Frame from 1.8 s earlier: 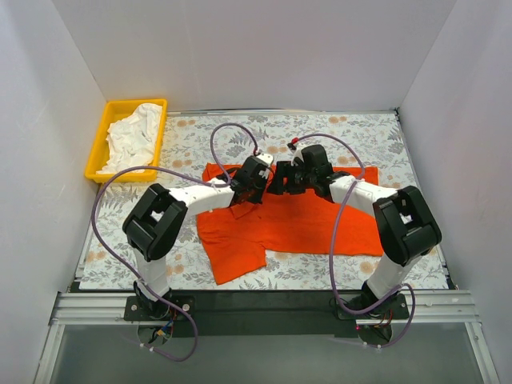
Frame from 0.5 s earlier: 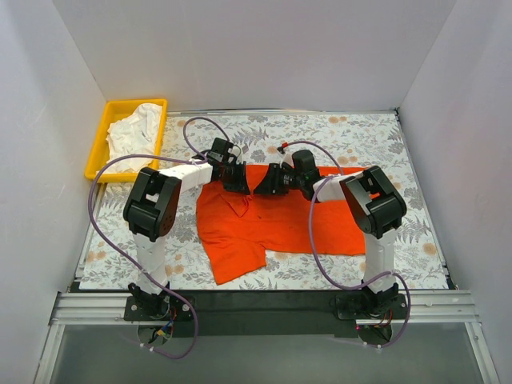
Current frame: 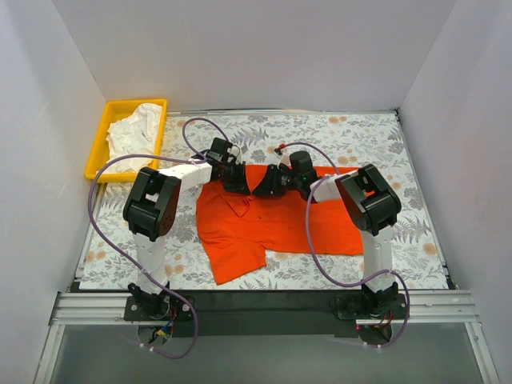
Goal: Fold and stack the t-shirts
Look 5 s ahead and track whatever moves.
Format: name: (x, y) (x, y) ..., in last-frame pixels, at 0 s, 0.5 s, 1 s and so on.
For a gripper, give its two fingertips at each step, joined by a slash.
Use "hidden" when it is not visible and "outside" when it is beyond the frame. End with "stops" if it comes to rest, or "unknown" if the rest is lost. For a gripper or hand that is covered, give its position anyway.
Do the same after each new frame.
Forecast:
robot's left gripper: (249, 194)/(251, 194) (245, 193)/(252, 193) (225, 206)/(239, 199) (233, 213)/(241, 208) (234, 216)/(243, 211) (238, 214)/(240, 213) (234, 214)/(237, 212) (233, 212)/(235, 210) stops
robot's right gripper: (252, 192)/(256, 193) (253, 194)/(254, 194) (255, 193)/(255, 193) (257, 196)/(257, 197) (257, 197)/(257, 197) (258, 197)/(258, 197) (263, 198)/(263, 198) (260, 195)/(264, 196) (265, 198)/(270, 198) (265, 198)/(269, 198) (262, 194)/(267, 195)

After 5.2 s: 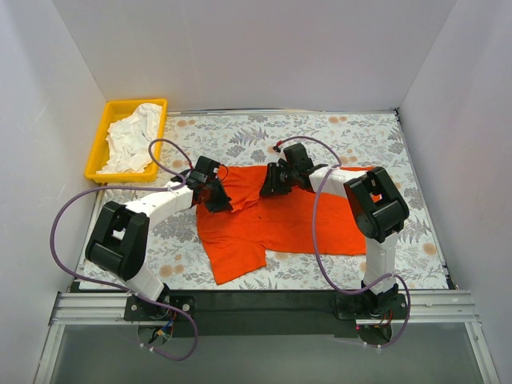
robot's left gripper: (231, 209)/(233, 208) (231, 209)/(233, 208) (232, 209)/(234, 207) (230, 208)/(232, 206) (229, 211)/(232, 209) (231, 211)/(233, 209) (230, 216)/(234, 213) (206, 185)/(220, 175) (213, 180)/(219, 175) (210, 171)/(213, 169) (207, 167)/(217, 159)
robot's right gripper: (260, 193)/(265, 194) (258, 191)/(261, 191) (258, 191)/(259, 191) (263, 197)/(263, 197) (266, 192)/(266, 192) (270, 199)/(270, 199) (270, 199)/(276, 199) (322, 165)/(334, 166) (360, 172)/(367, 176) (370, 172)/(376, 176) (372, 166)/(380, 170)

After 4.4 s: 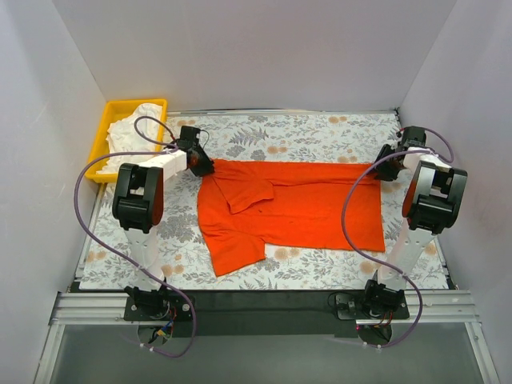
robot's left gripper: (210, 173)/(213, 170) (208, 167)/(217, 160) (197, 156)/(210, 146) (191, 191)/(205, 180) (190, 195)/(204, 185) (189, 201)/(202, 191) (187, 212)/(201, 202) (194, 228)/(208, 219) (197, 227)/(207, 221) (203, 224)/(205, 223) (201, 225)/(204, 223)
robot's right gripper: (369, 174)/(375, 178) (370, 165)/(378, 169) (373, 172)/(378, 176) (369, 172)/(373, 176) (370, 174)/(372, 175) (372, 174)/(373, 174) (371, 178)/(376, 182) (366, 210)/(380, 217) (367, 229)/(382, 237) (369, 231)/(384, 239) (370, 234)/(382, 240)

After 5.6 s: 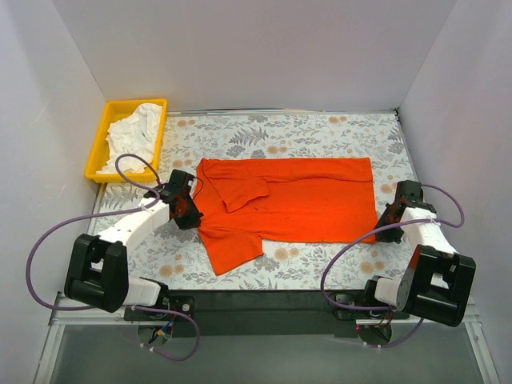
orange t-shirt: (282, 206) (281, 197) (281, 193) (281, 190) (281, 189) stops
robot's left gripper: (197, 226)/(199, 224) (195, 209)/(198, 208) (198, 204)/(201, 202) (199, 201)/(201, 199) (200, 198)/(202, 196) (201, 195)/(203, 193) (200, 190)/(203, 188) (198, 187)/(204, 184) (193, 188)/(209, 177) (210, 231)/(225, 223) (216, 230)/(227, 224)
robot's right gripper: (378, 239)/(378, 239) (383, 214)/(383, 214) (379, 196)/(380, 196) (376, 191)/(376, 191) (375, 190)/(375, 190) (373, 191)/(374, 191) (373, 192)/(373, 192) (371, 190)/(376, 193) (337, 168)/(349, 171) (271, 204)/(277, 203) (258, 215)/(264, 215)

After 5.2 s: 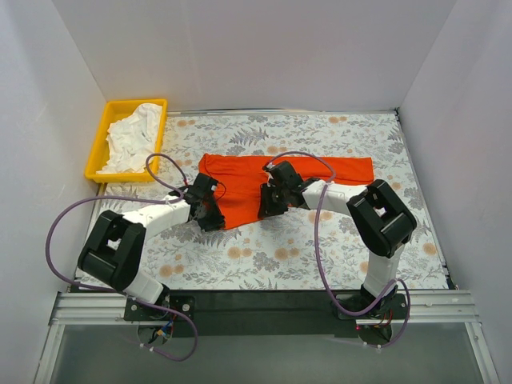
robot's left gripper: (219, 228)/(225, 225) (226, 199)/(229, 197) (233, 165)/(236, 164) (235, 157)/(238, 156) (232, 165)/(235, 164) (227, 180)/(230, 179) (220, 179)/(231, 174) (205, 198)/(211, 195) (200, 196)/(205, 193) (198, 197)/(204, 194) (196, 195)/(201, 192)
robot's right gripper: (258, 216)/(262, 216) (260, 205)/(260, 205) (265, 175)/(265, 175) (269, 172)/(269, 172) (270, 174)/(270, 174) (269, 172)/(270, 172) (276, 174)/(285, 173) (285, 199)/(290, 198) (293, 189)/(299, 188) (332, 175)/(339, 176) (350, 204)/(359, 207)

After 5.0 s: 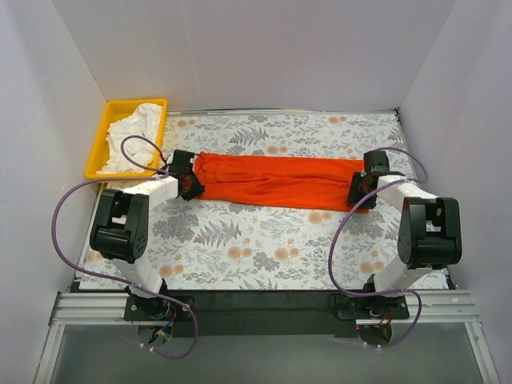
orange t-shirt: (283, 182) (283, 189) (283, 191) (282, 192) (281, 194) (276, 197) (268, 193) stops
robot's left gripper: (196, 195)/(201, 192) (191, 184)/(196, 180) (190, 164)/(200, 157) (219, 177)/(225, 174) (220, 180)/(225, 177) (224, 161)/(230, 159) (227, 146)/(239, 143) (215, 152)/(234, 144) (226, 248)/(248, 238) (236, 260)/(254, 252) (243, 262)/(261, 255)
robot's right gripper: (350, 204)/(359, 207) (349, 223)/(358, 226) (326, 231)/(336, 232) (317, 232)/(324, 231) (315, 244)/(322, 243) (272, 261)/(278, 259) (238, 246)/(246, 242) (294, 221)/(304, 220) (315, 238)/(325, 237) (312, 244)/(321, 243) (312, 248)/(318, 247)

